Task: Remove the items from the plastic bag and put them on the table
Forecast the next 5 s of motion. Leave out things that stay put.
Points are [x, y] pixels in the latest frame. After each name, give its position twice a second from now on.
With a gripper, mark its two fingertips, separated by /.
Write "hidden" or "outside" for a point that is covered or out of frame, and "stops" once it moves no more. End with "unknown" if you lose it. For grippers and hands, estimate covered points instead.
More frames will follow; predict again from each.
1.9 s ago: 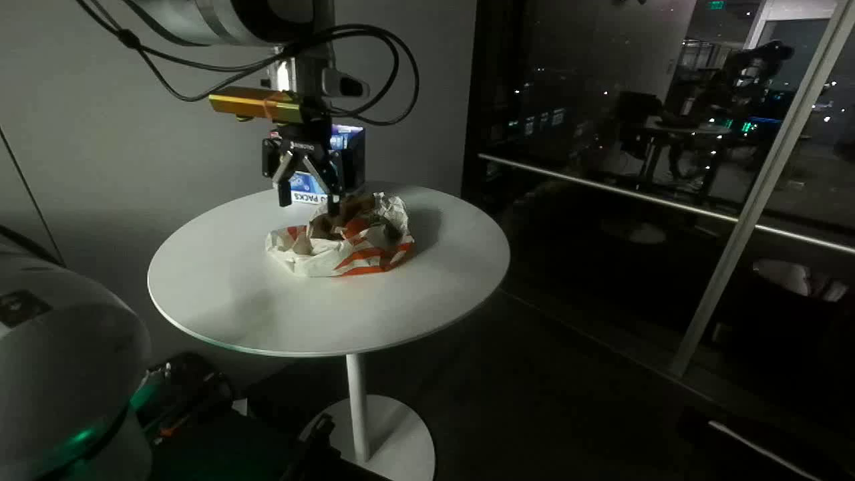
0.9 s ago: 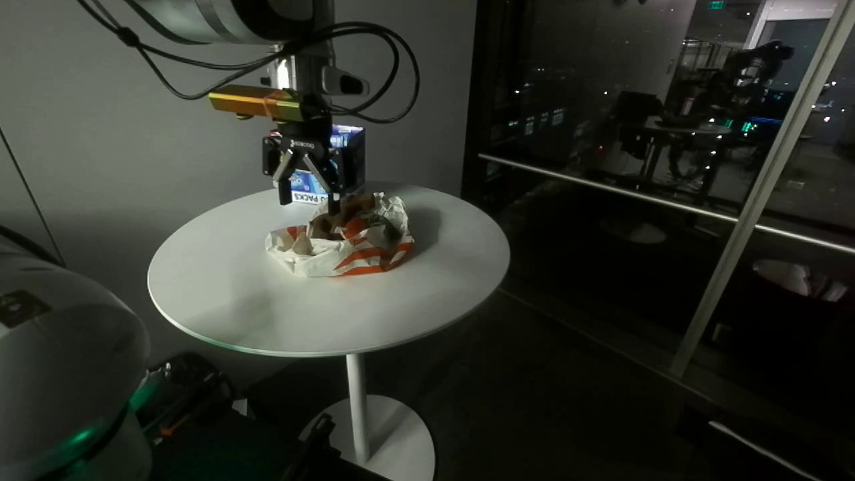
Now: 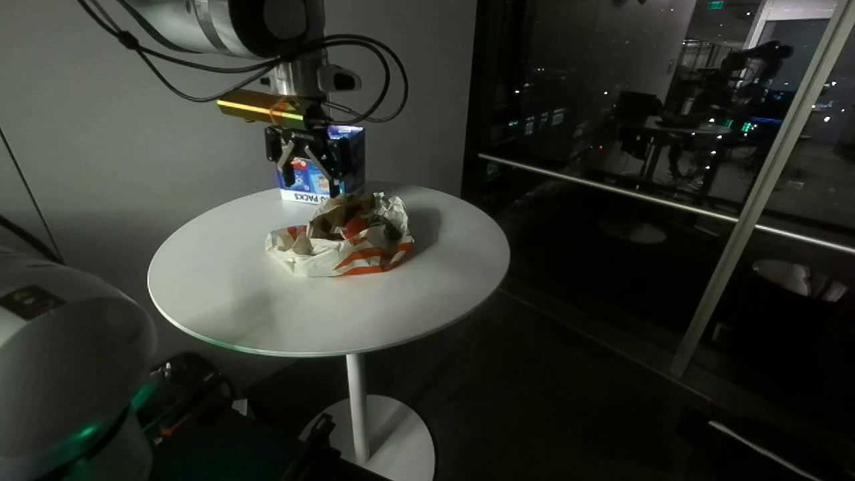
brown plush animal: [341, 219] [341, 219] [341, 219] [341, 219] [341, 219] [347, 220] [352, 220] [357, 208] [322, 163] [247, 146] [210, 185]
gripper: [336, 196]/[294, 187] [327, 186]/[288, 181] [321, 189]/[284, 187] [346, 201]/[312, 203] [359, 205]/[326, 207] [361, 212]/[334, 214] [361, 213]/[352, 213] [363, 209]/[360, 208] [341, 151]/[338, 151] [253, 121]/[250, 120] [209, 174]/[205, 174]

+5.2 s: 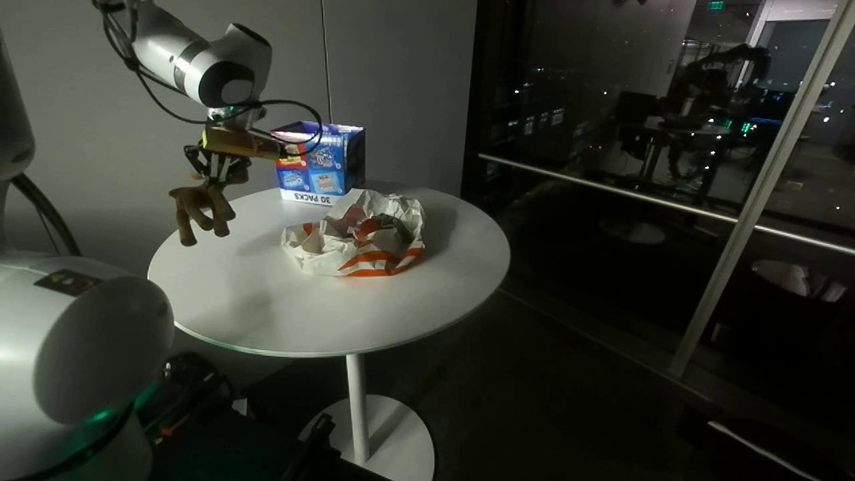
brown plush animal: [204, 206] [209, 214] [213, 223] [216, 231] stops
gripper: [214, 188]/[211, 188] [233, 202]/[216, 202] [236, 200]/[214, 201] [298, 145]/[262, 149] [376, 151]/[343, 155] [405, 174]/[373, 177] [368, 187]/[336, 189] [375, 205]/[343, 205] [382, 214]/[351, 213] [380, 218]/[349, 216] [381, 231]/[351, 228]

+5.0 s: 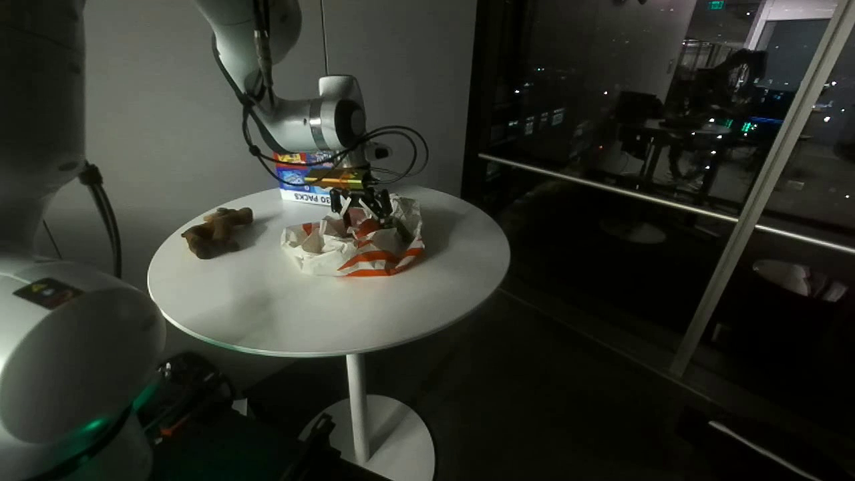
red and green plush toy: [382, 230] [382, 231] [383, 226] [365, 198] [313, 194] [260, 208] [251, 219] stops
gripper: [381, 231]/[351, 228] [380, 238]/[362, 237] [378, 237]/[373, 236] [365, 191]/[361, 191] [300, 187]/[296, 187] [249, 212]/[243, 212] [249, 217]/[234, 218] [254, 217]/[229, 218] [293, 189]/[259, 194] [350, 170]/[318, 175] [383, 184]/[353, 188]

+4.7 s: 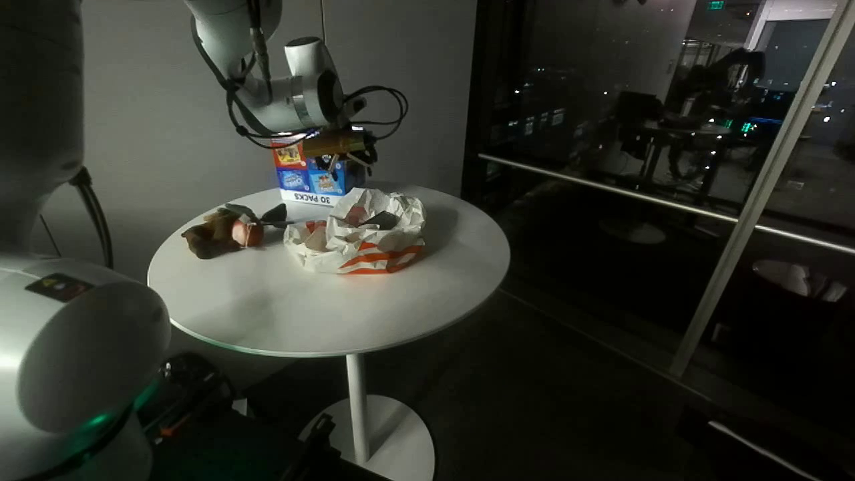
black rectangular block: [379, 223] [379, 223] [379, 223] [379, 223] [379, 223] [379, 223] [379, 222] [373, 204] [351, 182] [308, 189] [278, 214]
gripper: [369, 174]/[338, 179] [382, 196]/[354, 198] [379, 199]/[351, 200] [388, 211]/[362, 208] [392, 219]/[367, 215] [394, 224]/[371, 220] [393, 222]/[378, 219] [391, 202]/[376, 200] [373, 174]/[356, 173] [325, 183]/[305, 182] [287, 212]/[265, 211]

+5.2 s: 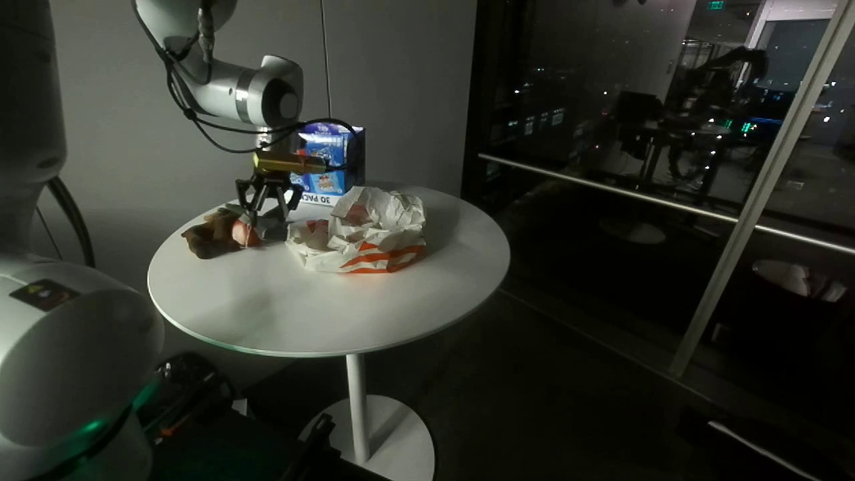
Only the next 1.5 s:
black rectangular block: [270, 226] [257, 248] [242, 266] [234, 273]
gripper: [280, 225]/[257, 226] [262, 245]/[240, 248] [254, 242]/[223, 250] [274, 219]/[236, 228]

